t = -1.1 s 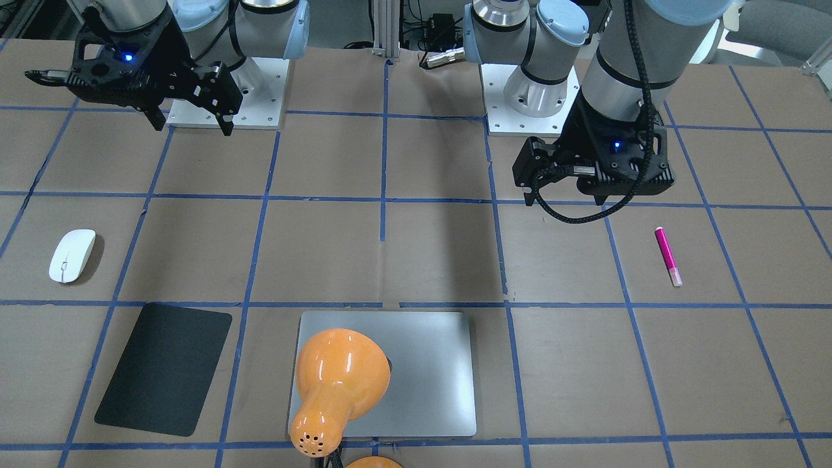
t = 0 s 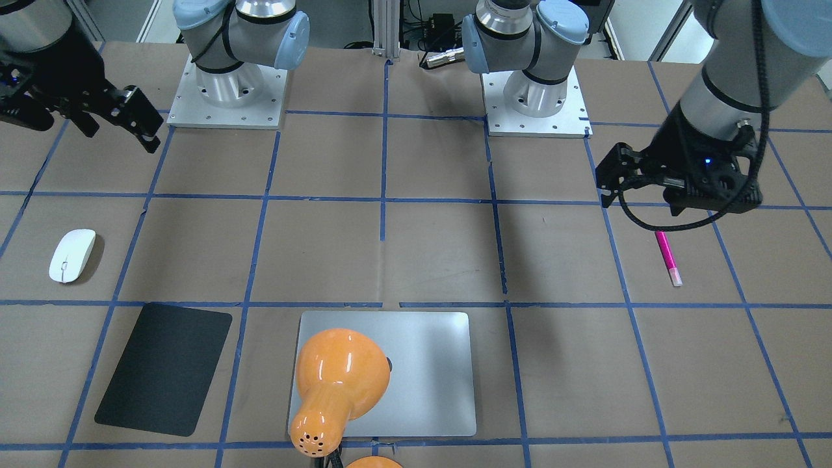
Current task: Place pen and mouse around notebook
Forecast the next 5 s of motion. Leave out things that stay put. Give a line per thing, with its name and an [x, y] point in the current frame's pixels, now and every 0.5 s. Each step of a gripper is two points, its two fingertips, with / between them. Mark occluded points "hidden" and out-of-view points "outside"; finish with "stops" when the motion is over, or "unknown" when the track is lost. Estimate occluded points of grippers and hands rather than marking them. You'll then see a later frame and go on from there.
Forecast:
pink pen: [668, 256] [668, 256] [668, 256] [668, 256] [667, 256] [663, 258] [658, 259] [655, 258] [651, 257] [648, 258] [619, 255]
robot's left gripper: [668, 210]/[606, 203] [736, 222]/[685, 218] [727, 248]/[685, 247] [686, 262]/[652, 262] [670, 267]/[656, 267] [668, 266]/[664, 267] [657, 266]/[653, 266] [652, 267]/[648, 267] [655, 268]/[645, 267] [654, 268]/[647, 267] [630, 267]/[624, 267]
robot's right gripper: [156, 150]/[100, 135] [99, 194]/[51, 173] [87, 221]/[39, 208] [91, 235]/[46, 226] [87, 251]/[40, 247] [90, 258]/[44, 256] [97, 258]/[51, 256] [100, 256]/[57, 255] [100, 255]/[61, 253] [97, 255]/[62, 253] [89, 253]/[59, 252]

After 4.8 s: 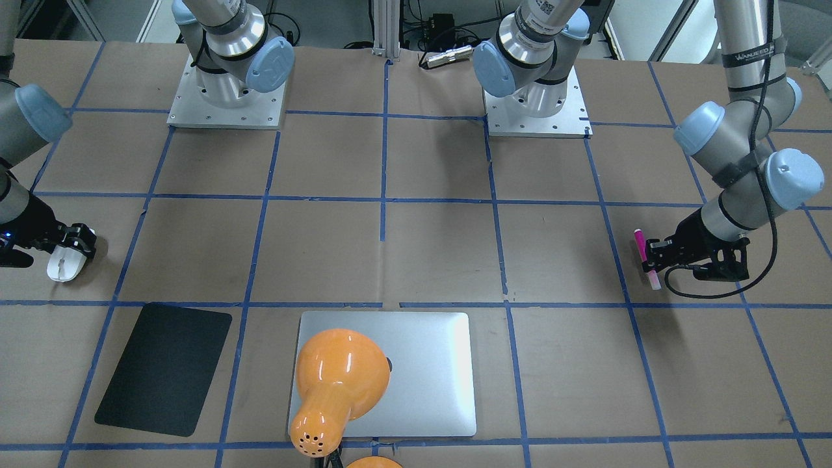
white computer mouse: [70, 256] [64, 261] [75, 298] [98, 354] [120, 371] [141, 371] [158, 372] stops
pink pen: [646, 259] [572, 248] [491, 243] [405, 240] [376, 244] [370, 252] [365, 257] stops
robot's left gripper: [648, 269]/[641, 268] [588, 258]/[581, 260] [490, 245]/[485, 250] [407, 235]/[405, 242] [379, 245]/[377, 262] [401, 238]/[392, 275] [457, 217]/[426, 250] [512, 204]/[461, 212] [536, 171]/[477, 172] [557, 169]/[493, 166] [575, 190]/[510, 188]
robot's right gripper: [92, 254]/[63, 253] [84, 253]/[53, 251] [102, 286]/[68, 283] [125, 351]/[90, 347] [157, 385]/[123, 378] [182, 377]/[149, 372] [179, 369]/[146, 366] [185, 368]/[134, 363] [174, 311]/[116, 305] [189, 193]/[126, 188] [212, 163]/[149, 157]

